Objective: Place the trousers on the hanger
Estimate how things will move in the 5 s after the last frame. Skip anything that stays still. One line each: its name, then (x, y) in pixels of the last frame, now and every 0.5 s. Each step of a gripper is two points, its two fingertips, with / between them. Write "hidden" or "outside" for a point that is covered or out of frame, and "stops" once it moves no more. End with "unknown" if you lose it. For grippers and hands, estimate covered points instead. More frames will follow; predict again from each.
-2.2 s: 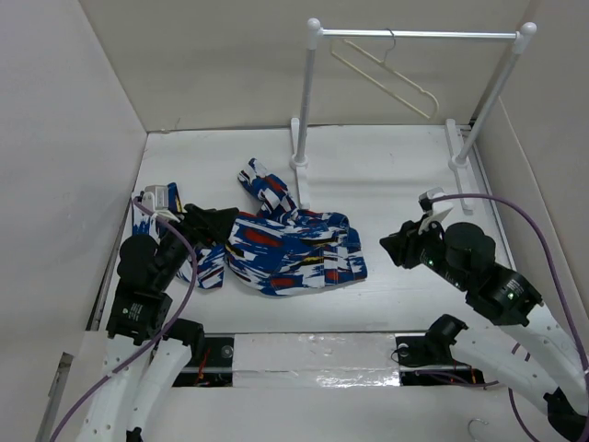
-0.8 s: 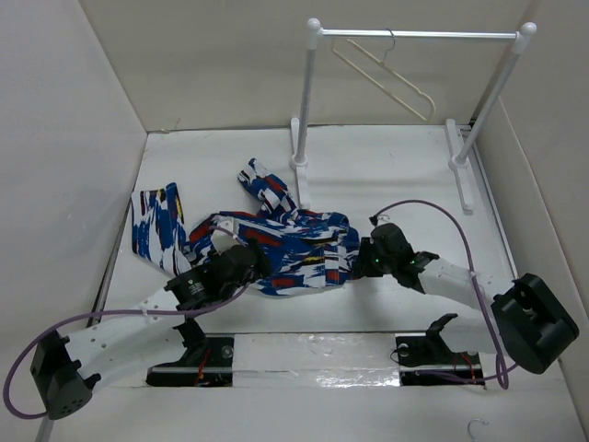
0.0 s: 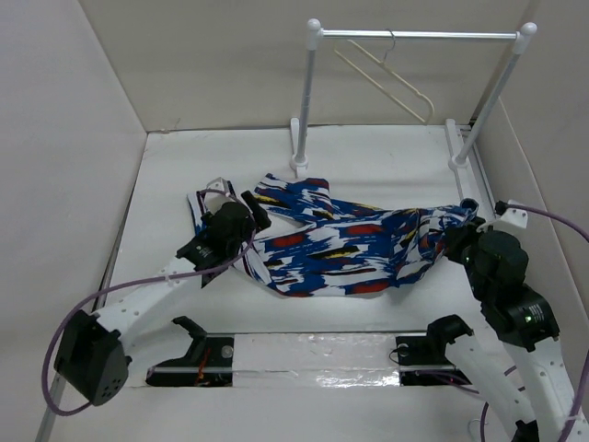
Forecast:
blue patterned trousers: (324, 239) (322, 239) (319, 237) (302, 231) (276, 221) (282, 227) (286, 230) (287, 233) (285, 239) (286, 246) (298, 254)
robot's left gripper: (238, 224)/(264, 211) (254, 207)/(275, 197) (263, 198)/(264, 198) (164, 125)/(165, 123) (130, 70)/(131, 68) (144, 106)/(145, 104) (157, 112)/(158, 111) (157, 112)/(158, 110) (157, 113)/(158, 112) (151, 115)/(152, 114) (135, 81)/(135, 79)
robot's right gripper: (449, 227)/(449, 227) (436, 229)/(436, 229) (431, 227)/(431, 227) (429, 229)/(429, 229) (420, 239)/(420, 239) (389, 231)/(412, 236) (324, 225)/(345, 216) (319, 232)/(319, 232) (328, 282)/(328, 282) (335, 256)/(335, 256) (348, 350)/(348, 350)

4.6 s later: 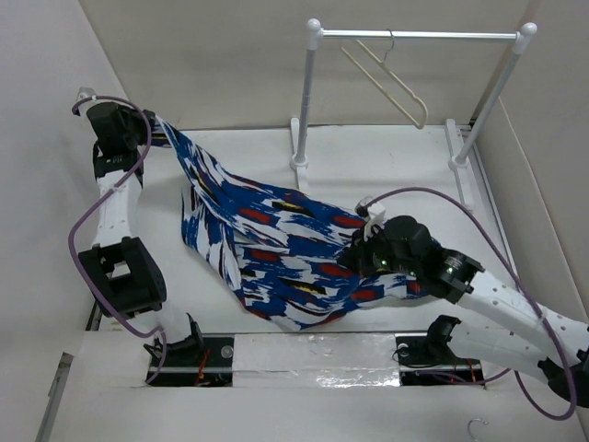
blue patterned trousers: (287, 247) (300, 255) (311, 262) (311, 262) (311, 262) (311, 262) (311, 263) (311, 258) (340, 232) (350, 224) (344, 223)
robot's left gripper: (150, 114)/(151, 112) (133, 79)/(133, 78) (149, 119)/(150, 117) (159, 123)/(160, 121) (158, 130)/(158, 128) (160, 129)/(161, 128) (160, 130)/(161, 129) (158, 136)/(158, 135) (158, 141)/(159, 140) (148, 149)/(156, 126) (286, 188)/(288, 187)
robot's right gripper: (336, 261)/(336, 261) (349, 354)/(349, 354) (376, 225)/(376, 225) (418, 220)/(440, 236) (410, 225)/(410, 225) (449, 153)/(450, 154) (402, 226)/(426, 238) (388, 226)/(388, 226) (442, 171)/(442, 171) (427, 176)/(427, 176) (427, 170)/(427, 170)

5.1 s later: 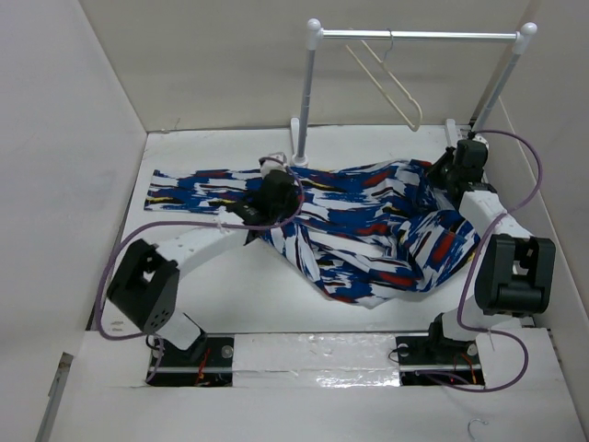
blue patterned trousers: (342, 223) (342, 223) (343, 223) (344, 221) (344, 223) (341, 228) (337, 231) (337, 231) (336, 230) (323, 233) (319, 234)
robot's left gripper: (293, 204)/(299, 204) (302, 225)/(313, 225) (303, 231)/(305, 231) (265, 237)/(267, 237) (221, 266)/(222, 265) (231, 244)/(251, 236) (281, 249)/(295, 252) (285, 252)/(288, 252) (208, 211)/(210, 209) (139, 239)/(147, 213) (185, 216)/(201, 194)
robot's right gripper: (427, 170)/(427, 170) (426, 171)/(426, 171) (425, 172)/(425, 172) (429, 171)/(429, 171) (434, 175)/(434, 175) (435, 171)/(440, 176) (429, 181)/(429, 181) (393, 197)/(394, 197) (382, 202)/(383, 202) (377, 210)/(379, 210) (393, 206)/(398, 207)

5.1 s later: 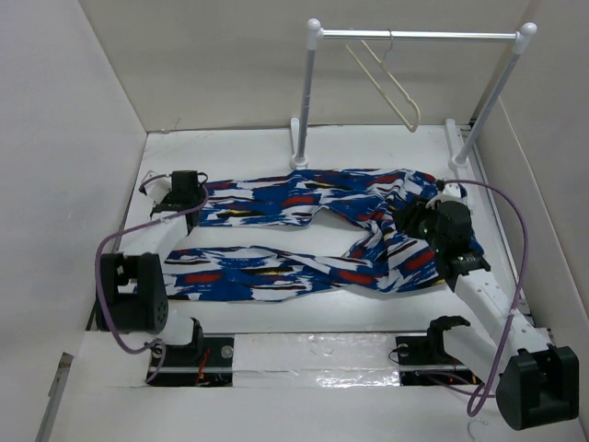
blue patterned trousers: (318, 234) (318, 234) (302, 243) (299, 245) (299, 245) (301, 242) (317, 227) (317, 227) (317, 227) (317, 227) (322, 226)
robot's left gripper: (182, 219)/(196, 197) (174, 210)/(186, 190) (161, 193)/(172, 173) (282, 159)/(291, 155) (290, 224)/(316, 221) (299, 212)/(300, 212) (283, 216)/(287, 215) (286, 226)/(301, 224) (226, 244)/(245, 230) (227, 253)/(247, 240) (223, 257)/(243, 243)
robot's right gripper: (392, 213)/(402, 215) (384, 249)/(394, 252) (333, 274)/(343, 275) (424, 218)/(424, 218) (427, 226)/(442, 237) (441, 197)/(441, 197) (451, 161)/(463, 170) (396, 202)/(396, 202) (328, 245)/(344, 241) (295, 255)/(309, 246) (288, 242)/(288, 242)

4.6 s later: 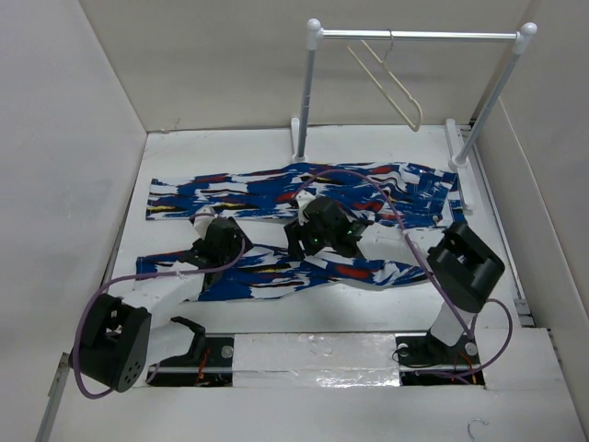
blue patterned trousers: (317, 227) (323, 226) (330, 226) (330, 225) (328, 225) (333, 209) (330, 221) (321, 232) (310, 239) stops
robot's left gripper: (227, 253)/(247, 240) (221, 259)/(243, 243) (209, 260)/(232, 239) (216, 231)/(235, 218) (222, 224)/(224, 223) (176, 157)/(177, 155) (163, 253)/(165, 248) (143, 244)/(149, 219) (153, 235)/(163, 214) (175, 235)/(184, 214) (185, 224)/(194, 201)
robot's right gripper: (289, 251)/(303, 242) (291, 238)/(291, 238) (317, 263)/(317, 263) (314, 276)/(314, 276) (314, 278)/(314, 278) (299, 225)/(299, 225) (273, 318)/(273, 318) (271, 299)/(282, 283) (237, 270)/(247, 259) (212, 248)/(212, 248) (330, 212)/(341, 210)

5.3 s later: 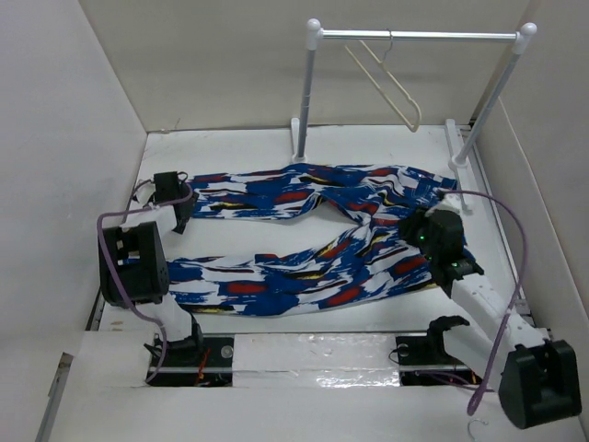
blue patterned trousers: (309, 239) (309, 238) (309, 237) (309, 237) (314, 235) (314, 236) (314, 236) (315, 231) stops
robot's left gripper: (183, 222)/(193, 201) (179, 213)/(189, 196) (183, 206)/(184, 204) (179, 207)/(180, 205) (167, 216)/(168, 215) (157, 214)/(173, 193) (182, 158)/(184, 156) (186, 160)/(188, 158) (180, 163)/(190, 156) (164, 227)/(168, 221) (148, 269)/(155, 251)
robot's right gripper: (396, 221)/(403, 223) (451, 218)/(463, 232) (429, 204)/(439, 214) (442, 195)/(442, 195) (459, 193)/(459, 193) (444, 162)/(457, 173) (269, 269)/(269, 269) (224, 272)/(224, 272) (232, 228)/(233, 228) (252, 241)/(252, 241) (335, 268)/(335, 268)

